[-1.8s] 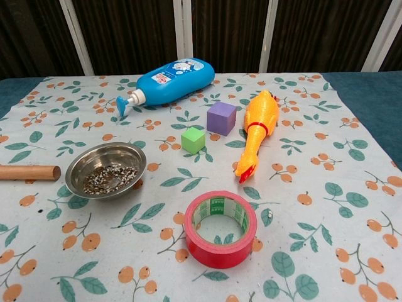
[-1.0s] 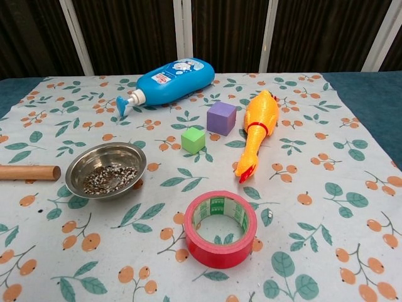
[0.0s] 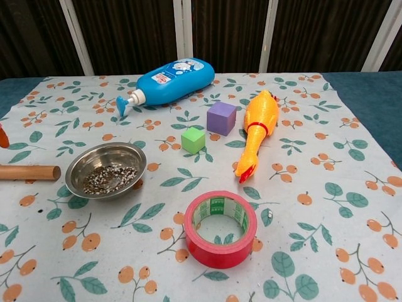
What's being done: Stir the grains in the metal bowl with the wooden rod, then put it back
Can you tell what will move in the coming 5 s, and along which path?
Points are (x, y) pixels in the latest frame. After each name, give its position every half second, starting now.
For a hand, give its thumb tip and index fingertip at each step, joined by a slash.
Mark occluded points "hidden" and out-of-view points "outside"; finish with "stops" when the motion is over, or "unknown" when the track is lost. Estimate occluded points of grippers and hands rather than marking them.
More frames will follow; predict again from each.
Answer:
wooden rod: (29, 172) (29, 172) (29, 172) (29, 172) (29, 167) (27, 143) (19, 76) (45, 58) (69, 71) (87, 86) (106, 101)
robot hand with orange fingertips: (0, 174)/(6, 147) (22, 175)/(31, 154) (29, 178)/(35, 160) (35, 179)/(37, 163) (40, 174)/(34, 159) (39, 150)/(31, 133) (36, 75)/(20, 55) (56, 17)/(34, 7) (71, 28)/(46, 5) (90, 53)/(65, 19) (111, 70)/(90, 37)

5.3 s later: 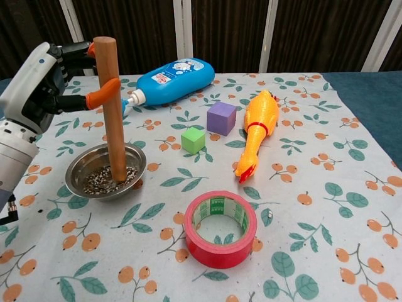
wooden rod: (112, 110) (110, 112) (114, 99) (116, 96) (100, 120) (97, 121) (87, 84) (41, 51) (14, 75) (18, 128) (18, 146)
robot hand with orange fingertips: (117, 82)/(99, 48) (114, 85)/(94, 52) (118, 71)/(97, 37) (119, 68)/(98, 33) (102, 93)/(82, 59) (99, 96)/(77, 62) (83, 43)/(63, 22) (47, 13)/(26, 0) (25, 61)/(7, 47) (16, 141)/(9, 125) (13, 158)/(11, 142)

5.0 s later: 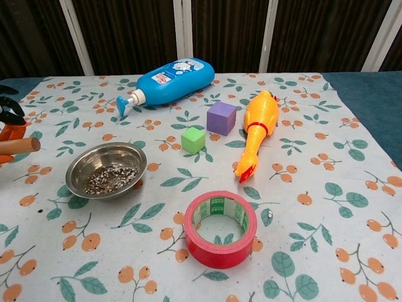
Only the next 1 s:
wooden rod: (18, 146) (30, 160) (30, 160)
robot hand with orange fingertips: (13, 158)/(11, 142) (17, 166)/(41, 137) outside

